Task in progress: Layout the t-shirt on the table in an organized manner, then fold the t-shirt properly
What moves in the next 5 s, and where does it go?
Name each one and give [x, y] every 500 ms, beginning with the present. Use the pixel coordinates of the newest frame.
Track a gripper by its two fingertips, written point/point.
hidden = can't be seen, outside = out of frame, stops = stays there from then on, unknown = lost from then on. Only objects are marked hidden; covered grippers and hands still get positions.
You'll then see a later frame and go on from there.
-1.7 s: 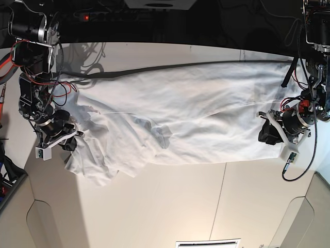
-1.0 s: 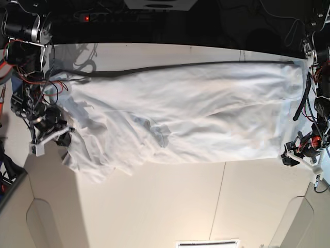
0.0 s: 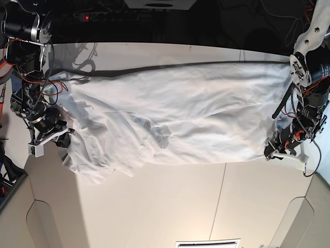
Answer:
white t-shirt: [174, 118] [174, 129] [172, 134] [169, 127] [167, 121] [170, 120] [173, 119] stops
robot's left gripper: [271, 151]/[268, 154] [268, 165]/[267, 166] [265, 169]/[264, 170] [283, 160]/[283, 161] [289, 157]/[288, 158] [289, 156]/[288, 157] [282, 155]/[282, 155] [279, 154]/[279, 154] stops
robot's right gripper: [66, 145]/[65, 145] [62, 160]/[61, 160] [64, 177]/[63, 177] [49, 147]/[48, 147] [31, 144]/[29, 144] [38, 186]/[27, 183] [86, 194]/[73, 194] [84, 175]/[84, 175] [69, 194]/[56, 193] [72, 171]/[59, 171] [67, 172]/[66, 172]

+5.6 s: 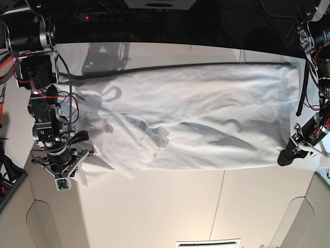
white t-shirt: [174, 119] [169, 121] [166, 117] [161, 105] [159, 97] stops
robot's left gripper: [282, 158]/[282, 159] [284, 171]/[283, 172] [291, 160]/[291, 161] [289, 127]/[289, 127] [284, 103]/[284, 103] [279, 99]/[278, 99] [282, 107]/[278, 108] [288, 122]/[280, 123] [288, 123]/[280, 124] [284, 122]/[276, 123] [284, 122]/[276, 123]
robot's right gripper: [71, 178]/[70, 178] [52, 170]/[51, 170] [47, 170]/[46, 171] [35, 134]/[35, 134] [37, 106]/[37, 106] [46, 92]/[45, 92] [49, 100]/[42, 98] [31, 131]/[22, 130] [45, 147]/[35, 141] [76, 149]/[66, 143] [72, 153]/[72, 153]

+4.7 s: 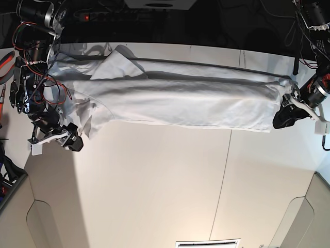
robot's left gripper: [284, 122]/[276, 123] [284, 122]/[276, 123] [284, 122]/[276, 123] [284, 122]/[276, 123] [284, 122]/[276, 123] [284, 122]/[276, 123] [284, 122]/[276, 123] [255, 144]/[255, 144] [139, 112]/[139, 111] [90, 99]/[89, 99] [152, 120]/[151, 119]
robot's right gripper: [77, 149]/[67, 142] [72, 160]/[72, 160] [100, 131]/[99, 131] [120, 96]/[120, 97] [119, 107]/[119, 107] [121, 72]/[121, 73] [120, 76]/[110, 81] [89, 100]/[89, 100] [89, 76]/[89, 76] stops

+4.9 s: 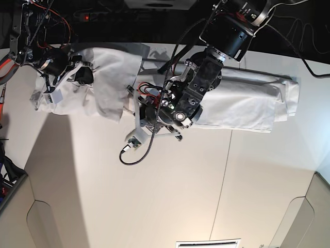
robot's left gripper: [142, 118]/[141, 118] [163, 137]/[162, 136] [185, 170]/[185, 170] [246, 188]/[246, 188] [295, 168]/[295, 168] [322, 134]/[315, 135] [308, 104]/[301, 110] [302, 106]/[297, 113] [300, 103]/[295, 110] [293, 105]/[288, 112] [289, 105]/[283, 114]
robot's right gripper: [90, 79]/[90, 79] [92, 82]/[87, 82] [84, 116]/[77, 118] [125, 129]/[118, 132] [195, 126]/[195, 126] [205, 95]/[205, 95] [197, 92]/[197, 92] stops

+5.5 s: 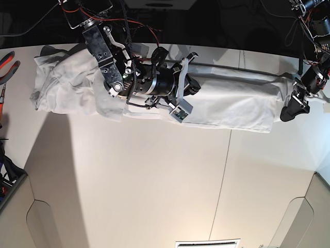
white t-shirt: [158, 91] [157, 91] [155, 93] [154, 93] [154, 93] [149, 94] [143, 95] [140, 96] [140, 96] [132, 96] [123, 97]
robot's left gripper: [286, 105]/[282, 115] [283, 102]/[277, 111] [273, 108]/[272, 109] [273, 109]/[272, 110] [273, 111]/[272, 112] [271, 117]/[271, 118] [247, 124]/[246, 125] [236, 122]/[235, 123] [236, 123]/[235, 123] [229, 126]/[229, 126] [185, 124]/[184, 124]
robot's right gripper: [195, 91]/[195, 91] [195, 91]/[195, 91] [195, 91]/[195, 91] [203, 134]/[203, 134] [187, 107]/[187, 107] [181, 81]/[181, 81] [183, 82]/[183, 82] [180, 104]/[180, 104] [121, 90]/[121, 90] [120, 79]/[120, 79] [121, 80]/[121, 80]

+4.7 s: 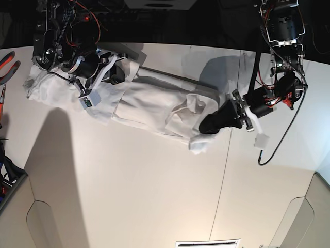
white t-shirt: [127, 96] [121, 98] [122, 99] [121, 98] [122, 99] [124, 101] [124, 101] [121, 99] [117, 97] [113, 96] [111, 96]
robot's left gripper: [205, 124]/[204, 124] [184, 127]/[183, 127] [187, 121]/[183, 121] [176, 108]/[165, 101] [189, 128]/[176, 117] [178, 125]/[165, 113] [182, 124]/[170, 113] [180, 120]/[178, 118] [167, 117]/[165, 115] [151, 118]/[149, 116] [141, 121]/[139, 119]

